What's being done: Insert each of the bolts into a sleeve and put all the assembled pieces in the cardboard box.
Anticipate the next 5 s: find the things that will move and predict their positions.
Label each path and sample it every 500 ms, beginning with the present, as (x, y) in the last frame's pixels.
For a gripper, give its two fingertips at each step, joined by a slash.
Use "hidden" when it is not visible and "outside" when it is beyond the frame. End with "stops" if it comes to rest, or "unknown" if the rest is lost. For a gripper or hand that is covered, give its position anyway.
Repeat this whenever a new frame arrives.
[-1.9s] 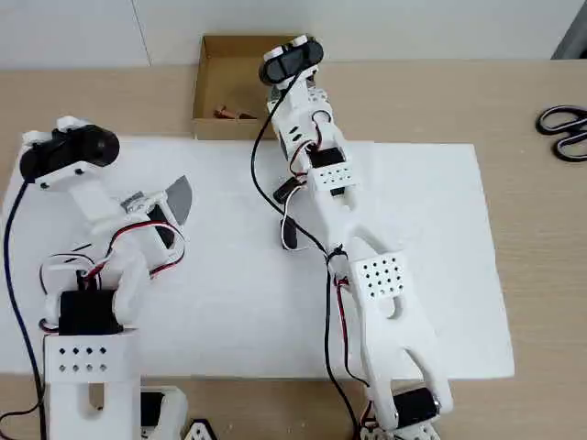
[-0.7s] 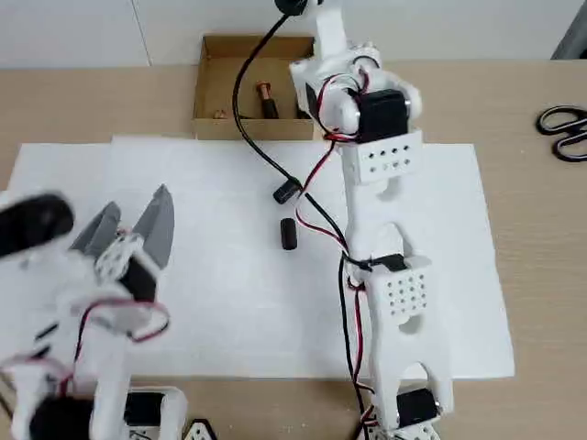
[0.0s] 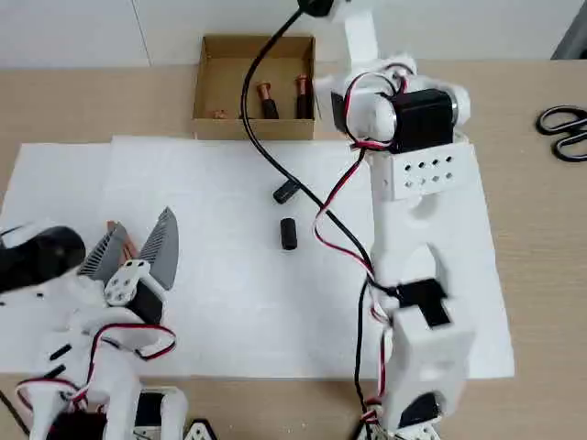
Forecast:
black sleeve: (289, 234) (289, 234) (289, 234) (289, 234) (287, 234) (291, 232) (307, 227) (326, 221) (331, 224) stops
left gripper: (119, 222)/(168, 207) (138, 227)/(184, 215) (149, 240)/(190, 235) (149, 242)/(191, 237) (150, 242)/(191, 237) (150, 243)/(191, 240) (150, 245)/(191, 242) (150, 246)/(191, 243) stops
right gripper: (324, 105)/(360, 97) (292, 188)/(323, 178) (274, 220)/(304, 211) (275, 238)/(302, 226) (274, 241)/(298, 229) (280, 236)/(301, 227) (296, 229)/(316, 222) (315, 221)/(335, 216) (320, 225)/(341, 220) stops

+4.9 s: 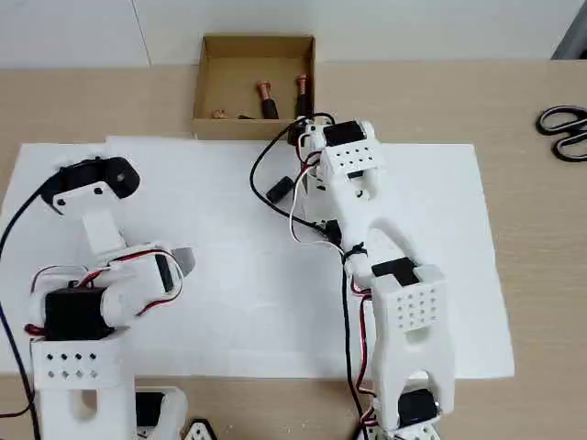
black sleeve: (333, 227) (332, 228) (332, 229) (344, 197) (354, 170) hidden hidden hidden hidden hidden hidden
copper bolt: hidden hidden hidden hidden hidden (115, 247) (117, 245) (122, 239) (142, 233) (171, 231) (184, 226)
copper bolt: hidden hidden hidden hidden hidden (127, 252) (130, 250) (133, 251) (139, 251) (148, 250) (149, 250)
left gripper: (150, 249)/(191, 247) (150, 250)/(191, 249) (150, 250)/(191, 249) (145, 242)/(189, 243) (131, 234)/(175, 234) (104, 248)/(147, 237) (108, 259)/(143, 250) (117, 253)/(137, 250) (135, 244)/(148, 246) (161, 235)/(171, 241) (170, 222)/(177, 230)
right gripper: (322, 228)/(342, 224) (322, 227)/(341, 223) (322, 226)/(341, 222) (333, 196)/(353, 192) (345, 172)/(366, 169) (360, 173)/(381, 170) (367, 172)/(388, 170) stops

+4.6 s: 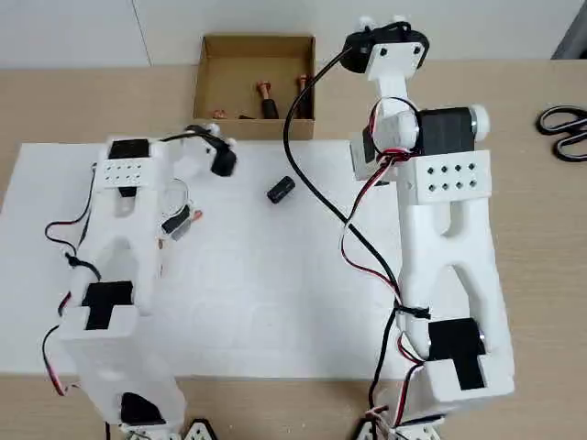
copper bolt: (177, 230) (186, 225) (195, 220) (203, 216) (203, 216) (203, 216) (203, 216) (203, 216) (203, 216) (201, 224) (195, 226)
left gripper: (166, 233)/(175, 240) (171, 219)/(178, 227) (176, 205)/(180, 214) (175, 189)/(179, 197) (148, 169)/(163, 163) (152, 187)/(168, 173) (170, 214)/(183, 199) (177, 219)/(190, 202) (185, 224)/(196, 206) (190, 226)/(199, 215) (184, 222)/(200, 219)

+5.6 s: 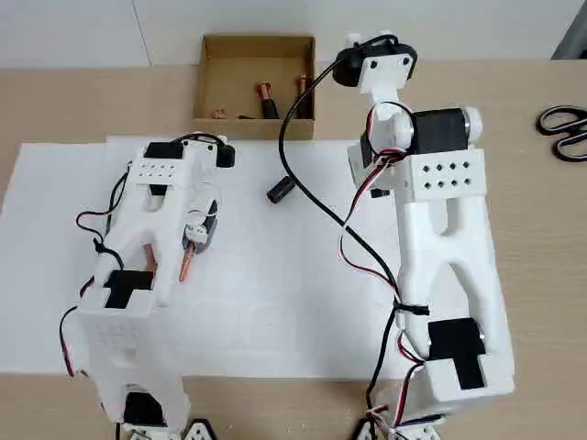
black sleeve: (379, 184) (379, 184) (379, 184) (379, 184) hidden (378, 240) hidden hidden hidden hidden hidden
copper bolt: (189, 254) (189, 254) (190, 253) (191, 212) (191, 152) (194, 128) (206, 147) (218, 166) (238, 188) (262, 212) (268, 223)
left gripper: (185, 249)/(197, 253) (184, 242)/(202, 248) (186, 241)/(201, 246) (187, 204)/(200, 207) (186, 145)/(199, 147) (185, 120)/(201, 119) (194, 132)/(212, 130) (202, 145)/(224, 142) (223, 165)/(244, 162) (249, 189)/(268, 186) (256, 201)/(275, 198)
right gripper: (368, 183)/(389, 179) (368, 183)/(389, 179) (368, 183)/(389, 179) (373, 176)/(394, 171) (373, 202)/(395, 195) (356, 248)/(376, 239) (331, 259)/(350, 249) (306, 270)/(324, 260) (291, 275)/(309, 264) (281, 277)/(299, 266) (279, 277)/(296, 266)

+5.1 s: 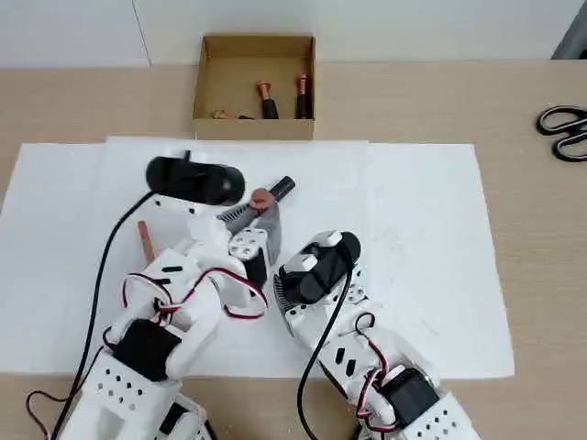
copper bolt: (269, 225) (271, 232) (271, 236) (271, 236) (271, 236) (271, 237) (271, 240) (272, 243) (274, 248) (280, 263) (282, 272)
left gripper: (257, 203)/(275, 200) (259, 211)/(278, 209) (258, 216)/(277, 214) (258, 216)/(277, 214) (258, 217)/(277, 214) (259, 218)/(278, 215) (259, 221)/(278, 219) (259, 224)/(278, 222) (263, 231)/(281, 229) (270, 248)/(288, 248) (271, 257)/(291, 259)

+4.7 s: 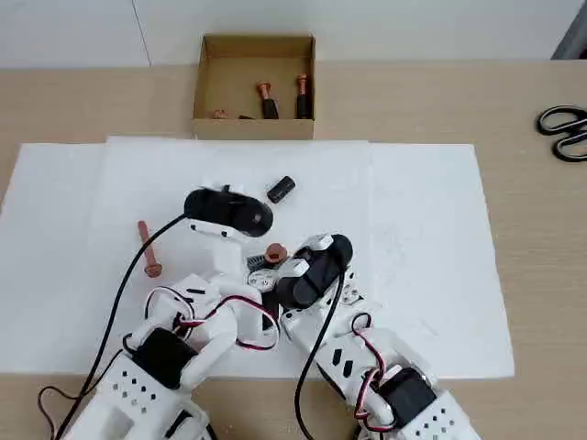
black sleeve: hidden hidden hidden hidden hidden (335, 76) (300, 68) (286, 86) hidden (279, 104) (279, 104)
copper bolt: (282, 270) (283, 272) (287, 281) (314, 268) (338, 158) (337, 70) (301, 63) (286, 81) (284, 91) (280, 96) (278, 97)
left gripper: (271, 256)/(290, 258) (271, 258)/(293, 259) (259, 257)/(299, 264) (212, 240)/(265, 238) (178, 253)/(226, 251) (158, 261)/(202, 258) stops
right gripper: (276, 282)/(293, 271) (276, 282)/(293, 271) (278, 281)/(295, 270) (302, 264)/(320, 254) (326, 160)/(345, 153) (324, 74)/(344, 69) (291, 63)/(309, 57) (277, 79)/(296, 73) (274, 84)/(298, 77) (277, 62)/(306, 56) (287, 73)/(317, 67)

